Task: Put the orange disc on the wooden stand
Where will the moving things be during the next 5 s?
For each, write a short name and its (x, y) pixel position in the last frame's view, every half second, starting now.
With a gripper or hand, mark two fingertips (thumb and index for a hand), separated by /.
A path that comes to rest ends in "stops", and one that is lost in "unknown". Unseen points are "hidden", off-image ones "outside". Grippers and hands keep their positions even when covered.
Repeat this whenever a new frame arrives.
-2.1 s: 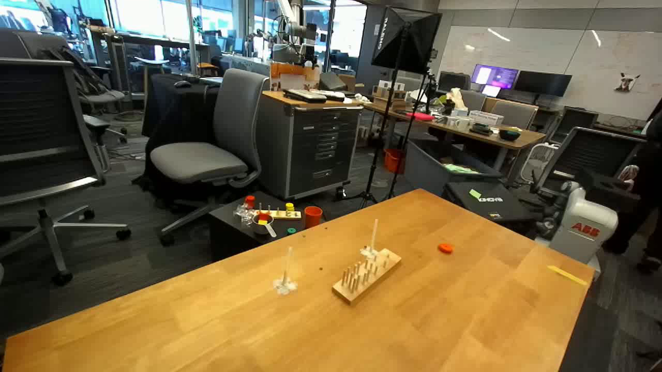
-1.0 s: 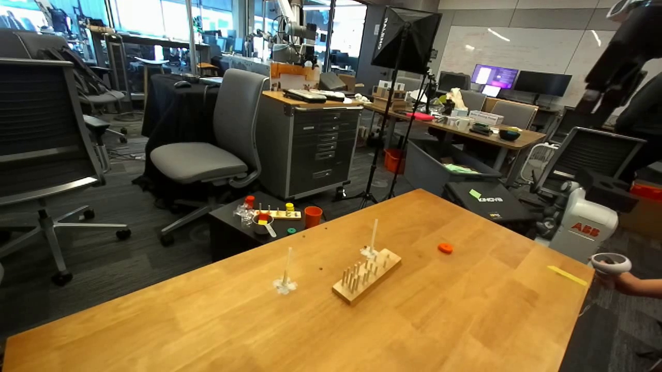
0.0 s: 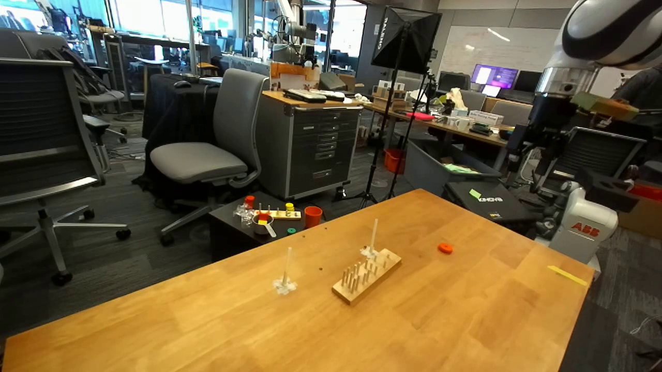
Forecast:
orange disc: (445, 248) (445, 248) (445, 248) (445, 248) (445, 248) (445, 248) (445, 248) (445, 248) (444, 248) (446, 245) (426, 227)
human hand: outside outside (647, 301)/(631, 295) (649, 311)/(634, 305) (644, 316)/(629, 309) (640, 319)/(623, 312) (643, 321)/(627, 315) (647, 324)/(633, 319) (649, 320)/(636, 320) (654, 293)/(645, 298) (659, 287)/(649, 283)
gripper: (539, 174)/(513, 171) (498, 204)/(471, 203) (471, 217)/(444, 216) (474, 230)/(446, 230) (470, 242)/(442, 242) (462, 244)/(434, 244) (461, 245)/(433, 243) (461, 249)/(433, 247) (452, 249)/(436, 248) (454, 246)/(441, 245) (432, 226)/(419, 223)

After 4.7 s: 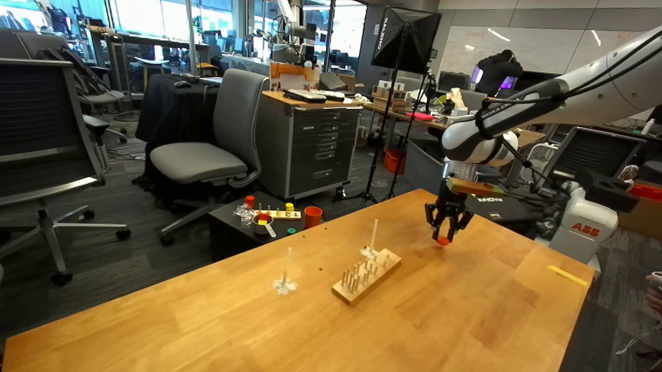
orange disc: (443, 241) (418, 222) (407, 237) (397, 251) (396, 260) (396, 265) (393, 261) (389, 259) (386, 261) stops
human hand: (658, 283)/(648, 278) (660, 288)/(650, 285) outside outside (660, 312)/(648, 306) (657, 308)/(642, 302) (650, 309)/(633, 303) (644, 310)/(627, 303) (648, 313)/(629, 306) (654, 309)/(636, 303) outside
gripper: (449, 242)/(436, 240) (424, 223)/(412, 220) (411, 237)/(397, 235) (403, 252)/(389, 251) (403, 262)/(389, 261) (402, 266)/(388, 265) (399, 260)/(385, 260) (396, 261)/(383, 260) (392, 260)/(378, 260) (392, 265)/(378, 265) (399, 258)/(371, 257)

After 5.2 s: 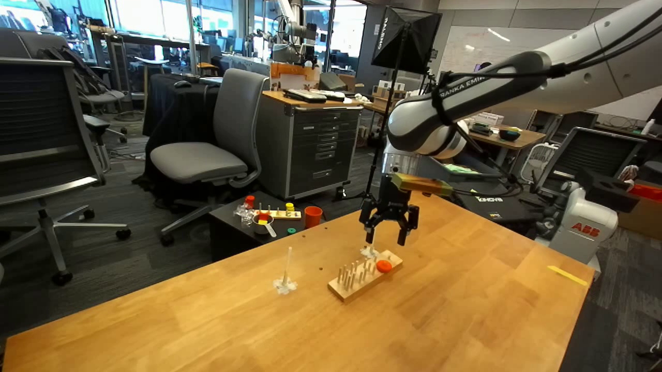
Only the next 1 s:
gripper: (400, 246)/(370, 244) (409, 217)/(379, 213) (420, 204)/(388, 199)

